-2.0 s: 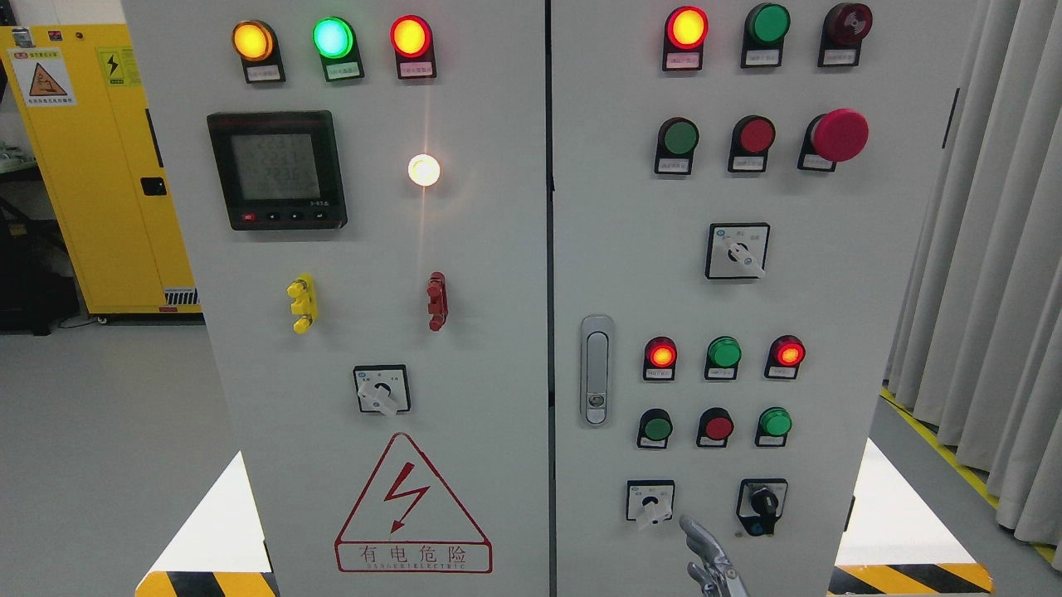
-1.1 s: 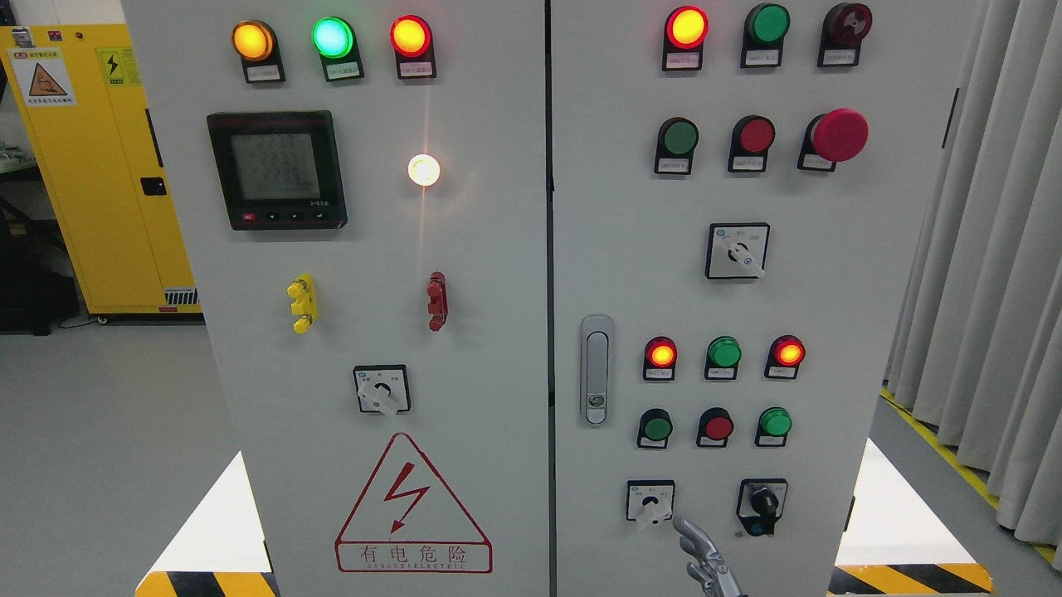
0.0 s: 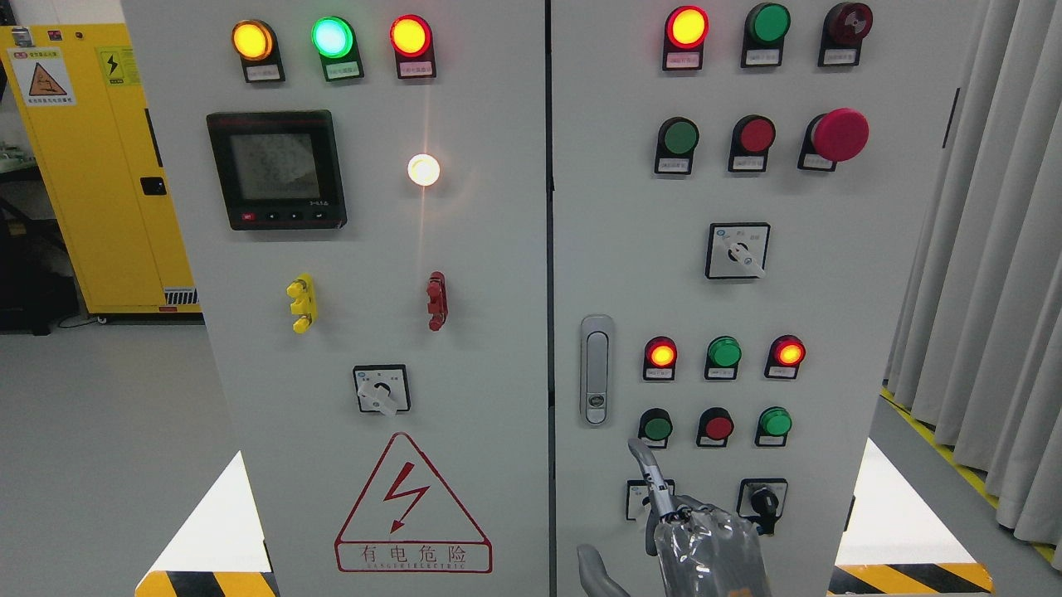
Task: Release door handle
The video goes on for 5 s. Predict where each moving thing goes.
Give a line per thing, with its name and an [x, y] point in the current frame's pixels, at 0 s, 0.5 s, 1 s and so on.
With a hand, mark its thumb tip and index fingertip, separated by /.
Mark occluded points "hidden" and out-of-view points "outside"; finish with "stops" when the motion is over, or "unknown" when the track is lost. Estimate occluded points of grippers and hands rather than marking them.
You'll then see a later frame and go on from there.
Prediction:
grey five-fingered robot hand: [586, 549]/[632, 441] [569, 517]/[607, 413] [569, 503]/[604, 404] [568, 498]/[594, 398] [568, 494]/[594, 398] [568, 496]/[594, 398] [566, 501]/[594, 398] [568, 502]/[594, 398] [568, 506]/[596, 403] [568, 509]/[597, 408] [569, 511]/[597, 412]

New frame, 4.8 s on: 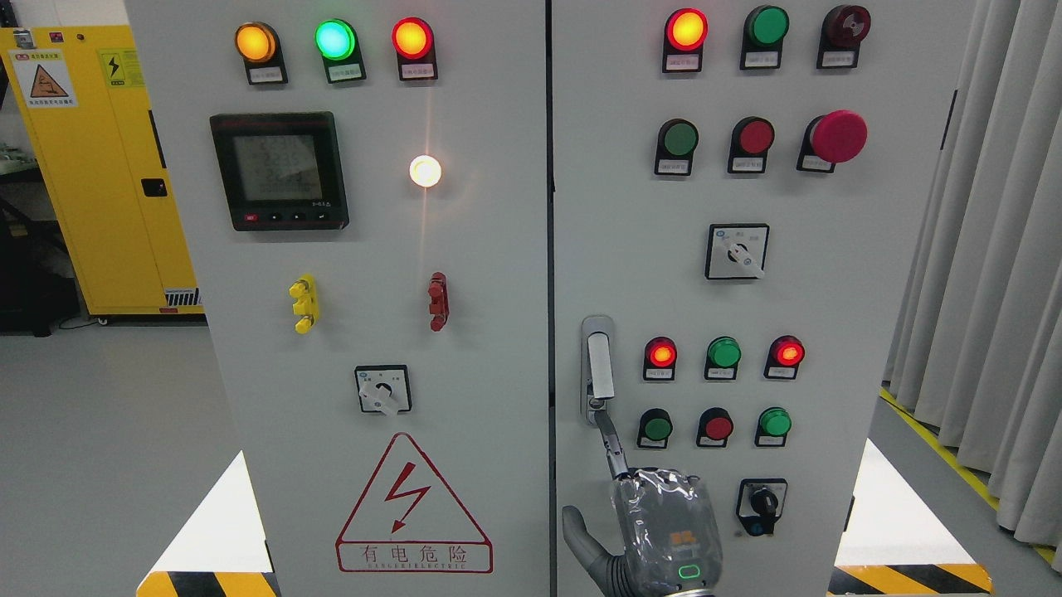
grey five-fingered robot hand: [569, 511]/[597, 411] [568, 511]/[597, 413] [568, 510]/[597, 415] [576, 500]/[601, 423] [585, 488]/[608, 449] [580, 480]/[618, 484] [572, 461]/[626, 482] [574, 426]/[628, 446] [576, 392]/[629, 410] [579, 382]/[629, 403] [582, 380]/[629, 403]

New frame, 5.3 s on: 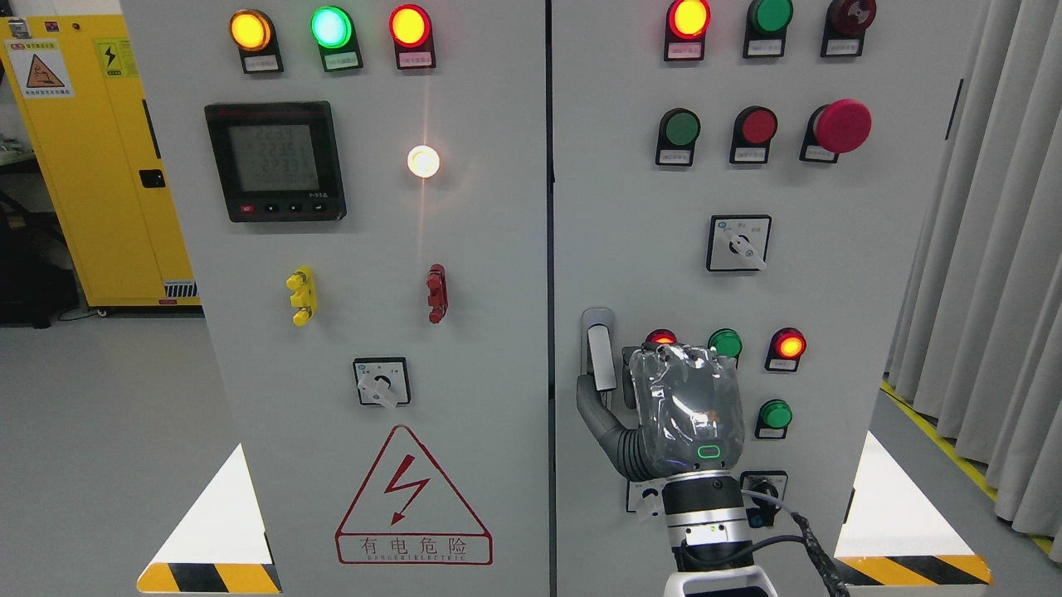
grey five-fingered robot hand: [584, 378]/[629, 403] [589, 376]/[631, 406] [594, 376]/[634, 408] [596, 378]/[635, 410] [600, 378]/[640, 410] [605, 379]/[645, 410] [609, 381]/[650, 412] [613, 381]/[654, 412] stops

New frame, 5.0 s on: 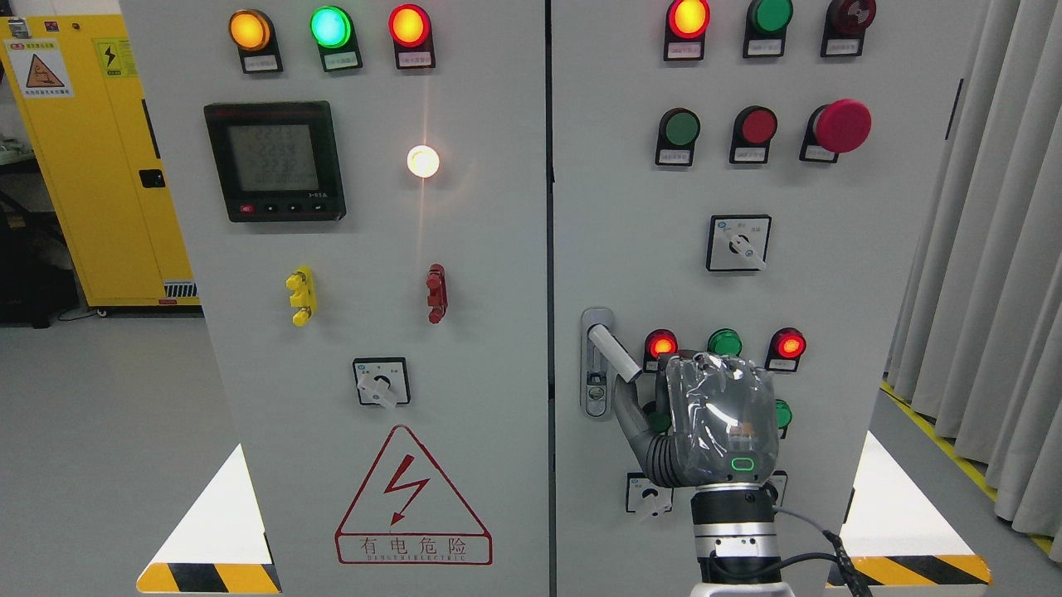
grey five-fingered robot hand: [619, 380]/[660, 411] [621, 378]/[661, 410] [624, 378]/[663, 410] [629, 378]/[666, 410] [633, 377]/[669, 409] [636, 374]/[671, 407] [638, 371]/[673, 404] [639, 368]/[675, 401] [640, 365]/[676, 398] stops

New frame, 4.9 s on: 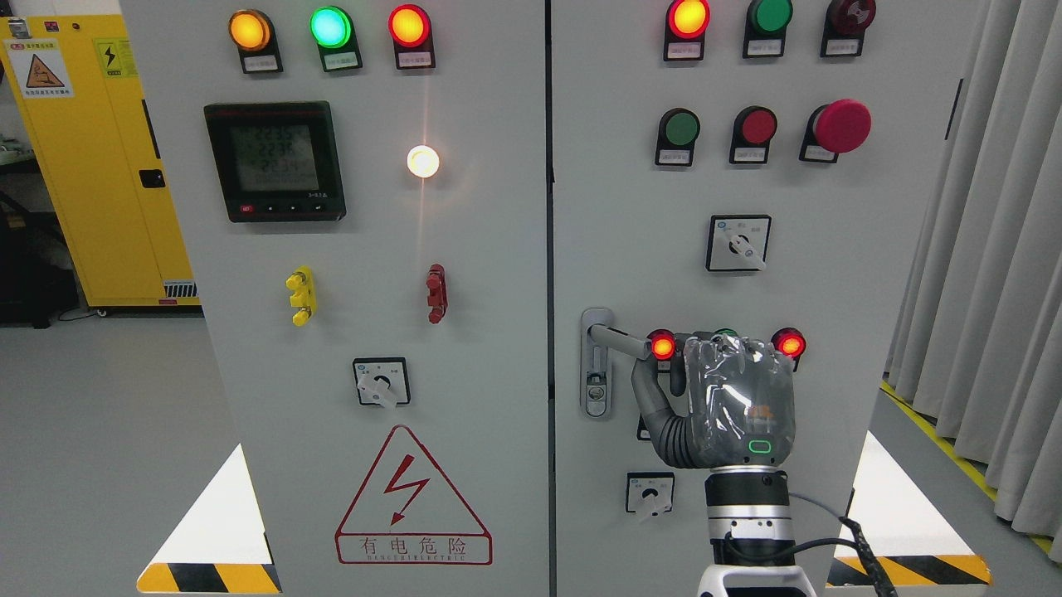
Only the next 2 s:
grey five-fingered robot hand: [642, 360]/[677, 391] [645, 363]/[677, 400] [649, 366]/[677, 410] [662, 424]/[697, 448] [697, 444]/[732, 415]

